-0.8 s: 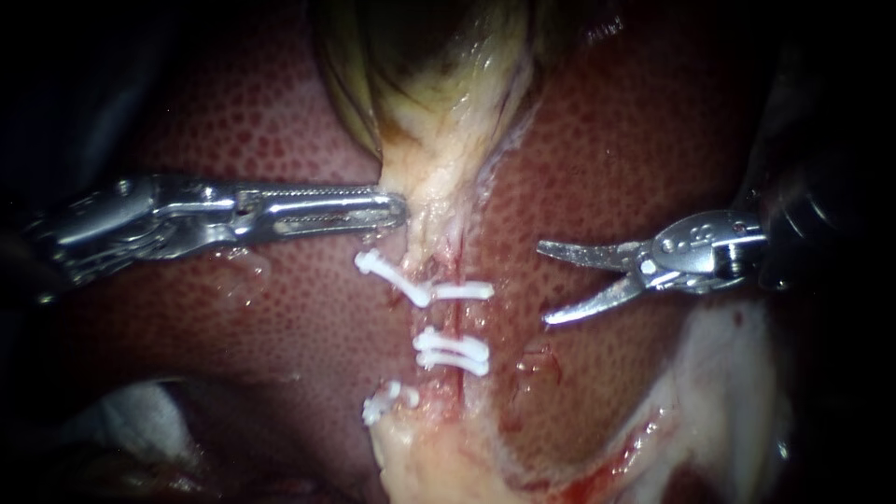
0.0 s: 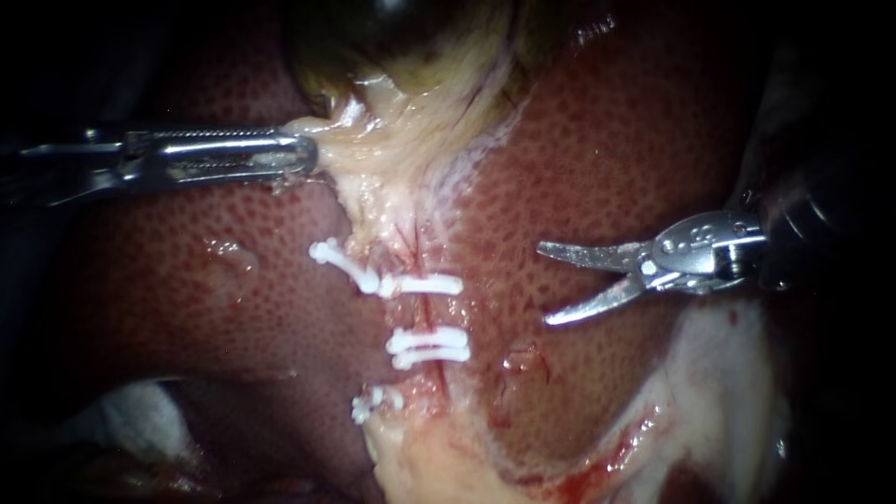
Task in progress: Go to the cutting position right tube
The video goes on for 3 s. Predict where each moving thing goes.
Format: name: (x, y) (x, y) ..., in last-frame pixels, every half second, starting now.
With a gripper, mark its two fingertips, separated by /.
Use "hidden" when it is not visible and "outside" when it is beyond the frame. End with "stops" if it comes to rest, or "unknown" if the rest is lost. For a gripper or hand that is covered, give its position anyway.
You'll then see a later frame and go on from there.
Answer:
right gripper: (536, 248)/(545, 321) (494, 270)/(499, 337) (452, 291)/(454, 354) (433, 304)/(414, 360) (398, 311)/(403, 374) (358, 302)/(360, 361) (349, 304)/(353, 361)

